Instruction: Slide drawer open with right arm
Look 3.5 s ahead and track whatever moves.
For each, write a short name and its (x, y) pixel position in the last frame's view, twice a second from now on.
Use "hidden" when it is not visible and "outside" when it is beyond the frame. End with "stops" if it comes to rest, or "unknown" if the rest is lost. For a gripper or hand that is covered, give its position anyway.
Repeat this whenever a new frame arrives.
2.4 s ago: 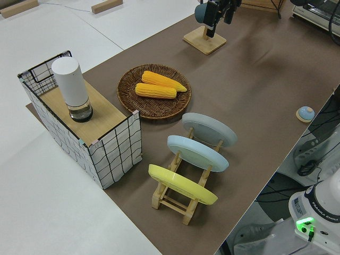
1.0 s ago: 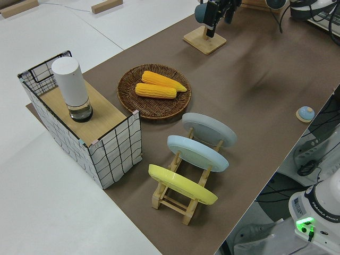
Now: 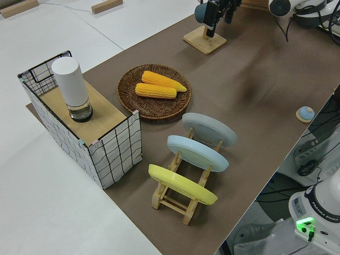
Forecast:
wooden drawer: (266, 2) (269, 2) (272, 2) stops

